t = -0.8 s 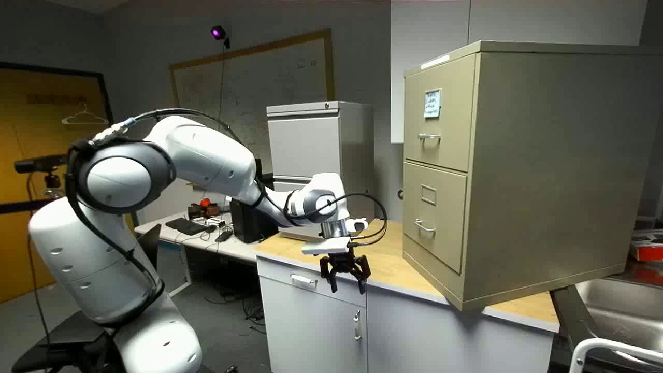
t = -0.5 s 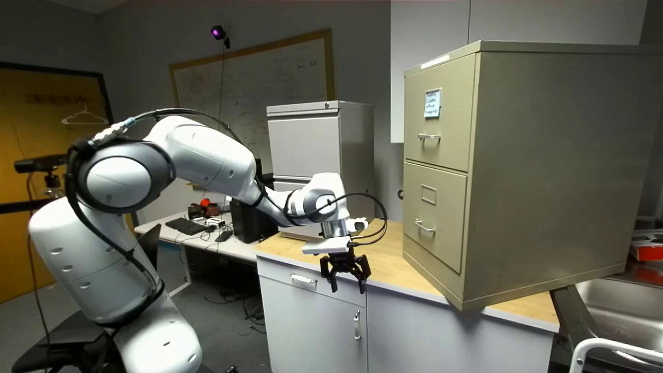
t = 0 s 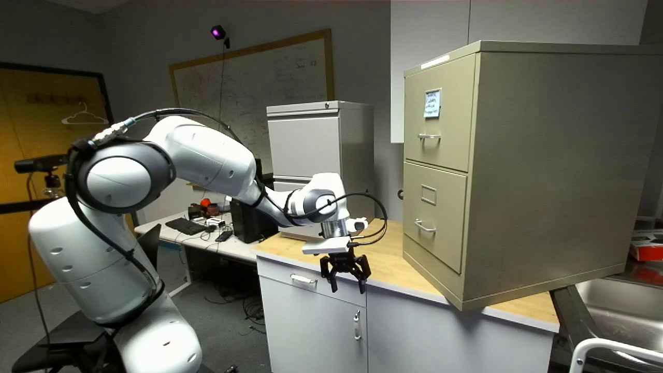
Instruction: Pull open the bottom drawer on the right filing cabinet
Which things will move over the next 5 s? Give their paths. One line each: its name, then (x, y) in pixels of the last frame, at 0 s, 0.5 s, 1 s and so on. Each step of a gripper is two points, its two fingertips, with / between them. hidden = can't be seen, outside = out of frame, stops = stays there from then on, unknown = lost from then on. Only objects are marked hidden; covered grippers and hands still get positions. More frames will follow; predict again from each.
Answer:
gripper: (363, 293)/(337, 292) (364, 292)/(338, 291) (370, 260)/(345, 265) (380, 212)/(358, 226) (389, 198)/(370, 214) (405, 196)/(387, 212) (421, 209)/(403, 224) (421, 219)/(401, 231) (420, 222)/(400, 233) (424, 229)/(403, 239) (425, 229)/(409, 237)

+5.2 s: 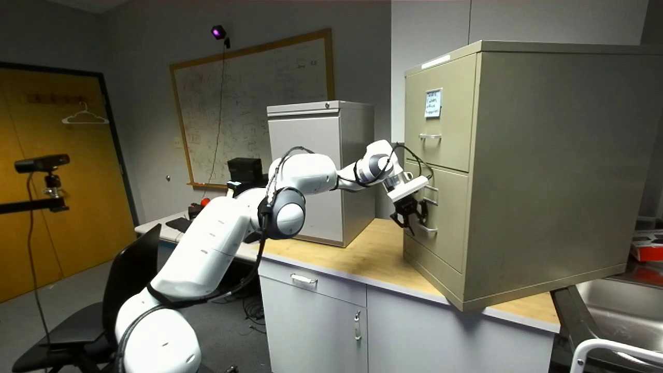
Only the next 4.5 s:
beige filing cabinet drawer: (435, 213) (435, 213) (435, 213) (435, 213) (434, 213) (433, 214) (432, 215) (427, 217) (417, 221) (406, 225)
gripper: (426, 230)/(415, 235) (426, 230)/(419, 234) (426, 230)/(419, 234) (424, 229)/(417, 233) (422, 228)/(416, 232) (423, 228)/(417, 232) (423, 228)/(418, 232) (414, 229)/(409, 233) (394, 231)/(389, 235) (369, 234)/(364, 237)

